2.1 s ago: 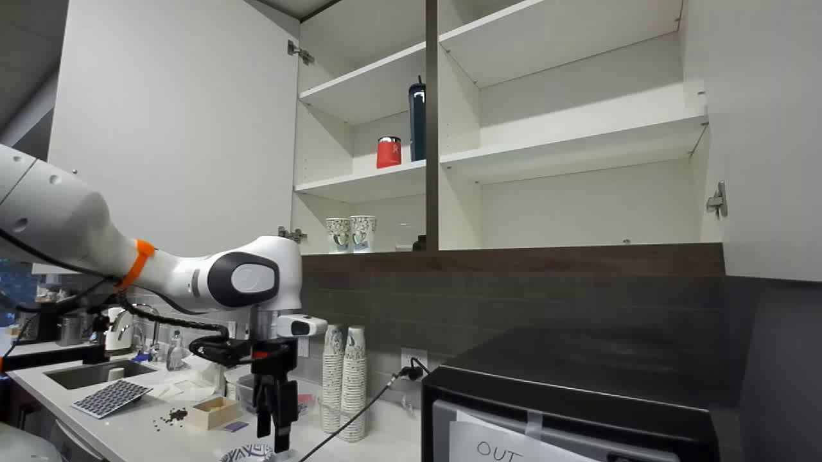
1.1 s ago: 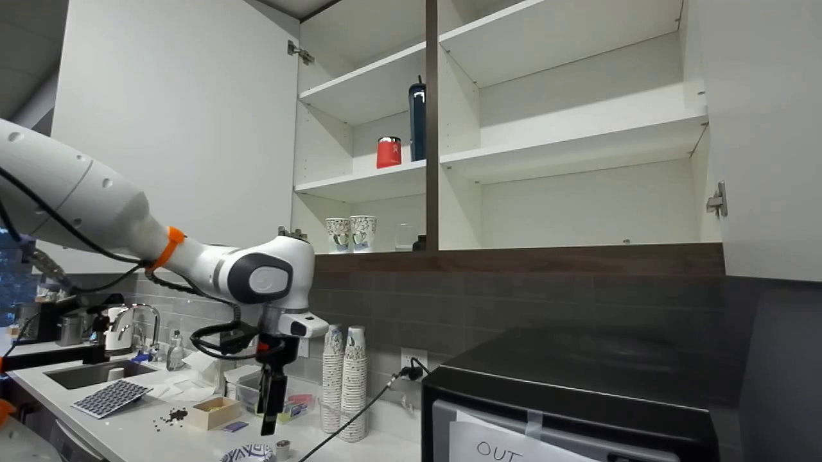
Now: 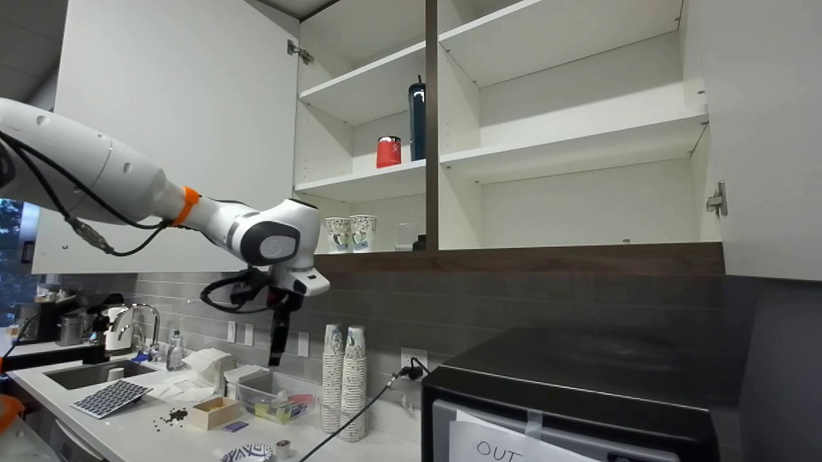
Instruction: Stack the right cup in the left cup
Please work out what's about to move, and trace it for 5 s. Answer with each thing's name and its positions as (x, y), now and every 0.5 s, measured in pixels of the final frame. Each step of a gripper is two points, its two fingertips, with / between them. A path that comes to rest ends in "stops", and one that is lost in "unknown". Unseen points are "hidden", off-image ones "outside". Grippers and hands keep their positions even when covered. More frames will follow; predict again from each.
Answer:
gripper: (274, 367)/(275, 346) (291, 282)/(285, 264) (309, 250)/(297, 234) (310, 248)/(298, 233) (324, 239)/(312, 224) (339, 231)/(330, 216) (348, 225)/(341, 210) (358, 223)/(351, 210) (365, 225)/(358, 213) (373, 226)/(369, 220) (373, 222)/(373, 221)

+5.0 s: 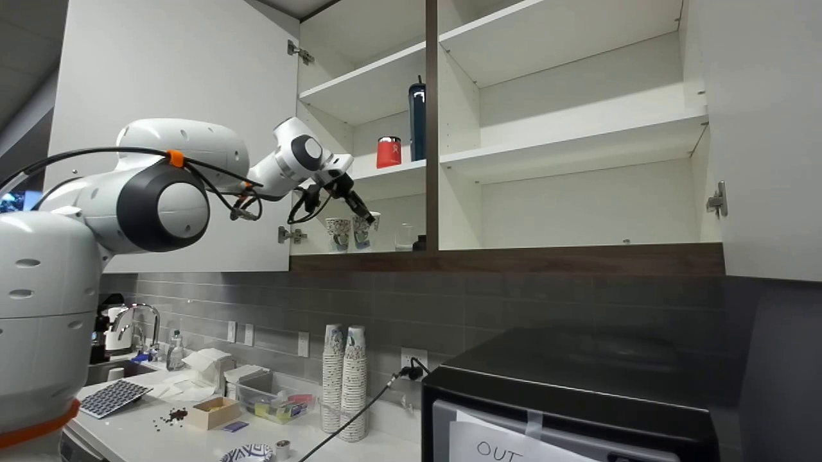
patterned paper cup: (365, 228) (365, 218) (366, 208) (365, 201) (357, 198) (351, 199) (348, 201) (346, 204) (343, 207) (342, 213) (338, 228)
gripper: (373, 222)/(373, 221) (374, 213)/(374, 213) (372, 210)/(372, 209) (374, 202)/(374, 201) (363, 205)/(363, 204) (357, 206)/(358, 205) (351, 209)/(351, 209) (352, 205)/(352, 204) (352, 208)/(352, 207) stops

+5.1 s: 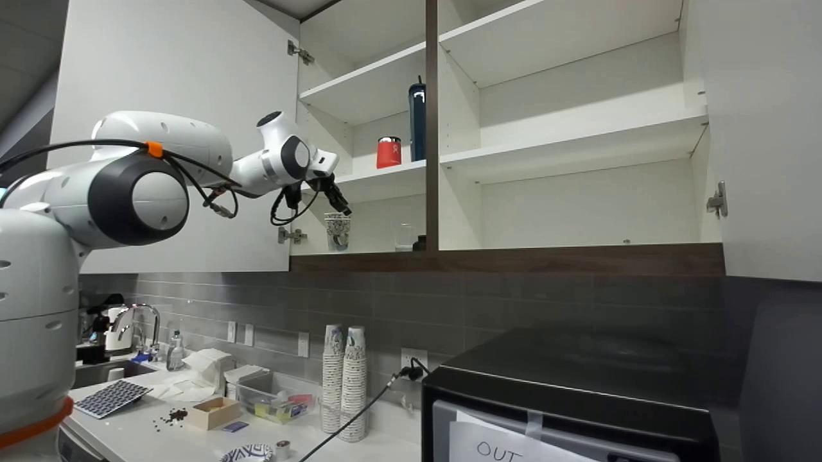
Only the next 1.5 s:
gripper: (349, 214)/(346, 206) (348, 213)/(339, 198) (340, 205)/(324, 191) (334, 198)/(312, 186)

